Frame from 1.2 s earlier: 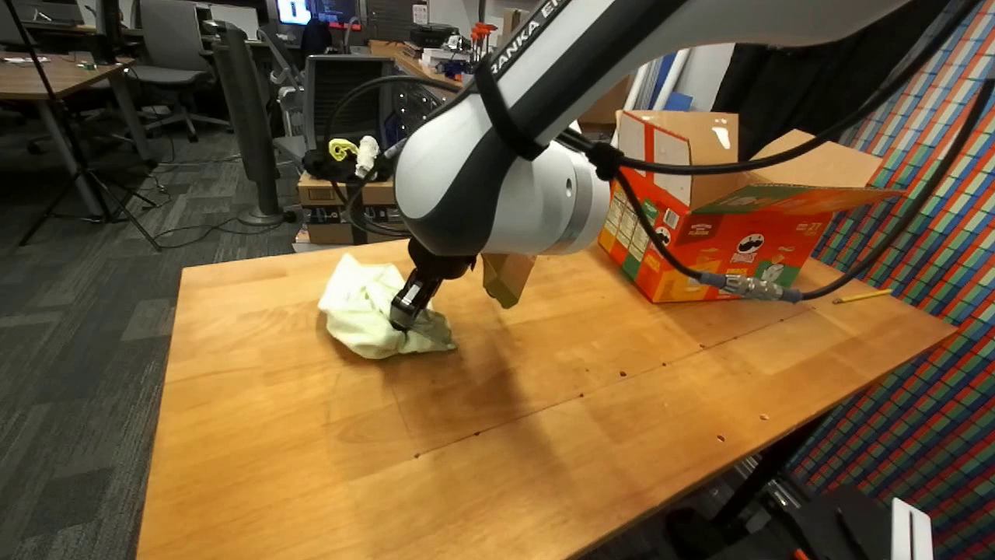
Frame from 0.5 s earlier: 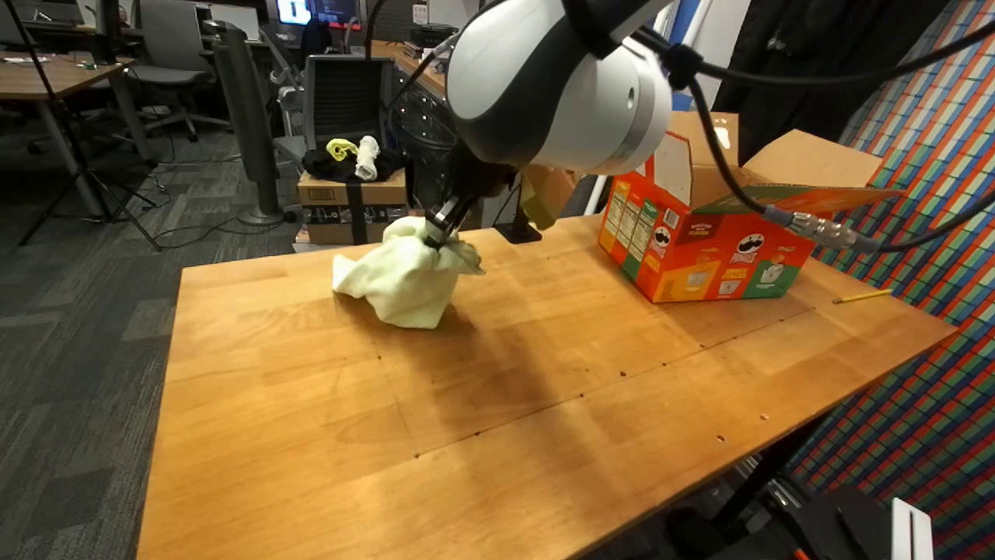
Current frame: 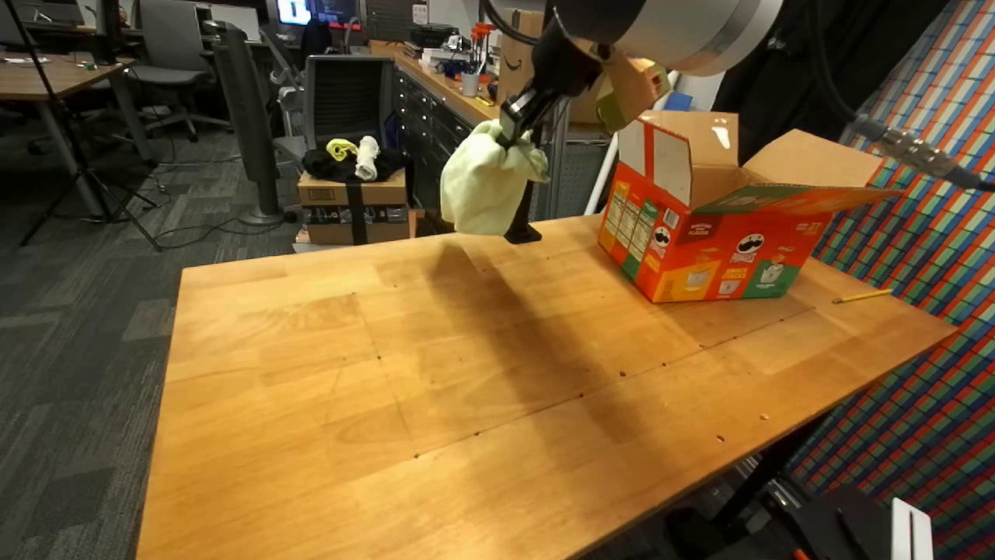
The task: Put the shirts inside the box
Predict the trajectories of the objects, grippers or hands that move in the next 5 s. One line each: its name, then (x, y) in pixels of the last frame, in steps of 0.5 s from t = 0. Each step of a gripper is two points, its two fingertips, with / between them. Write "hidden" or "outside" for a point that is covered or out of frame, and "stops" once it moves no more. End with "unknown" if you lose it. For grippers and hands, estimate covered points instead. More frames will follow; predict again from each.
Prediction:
pale yellow shirt: (488, 179) (535, 124) (594, 92) (654, 62) (714, 33) (743, 58) (764, 73) (772, 104) (760, 143) (742, 181) (724, 219)
gripper: (505, 143)/(502, 145) (556, 89)/(552, 90) (620, 25)/(615, 25) outside outside (777, 25)/(772, 25) (800, 33)/(794, 33) (812, 57)/(806, 57) (807, 85)/(785, 84) stops

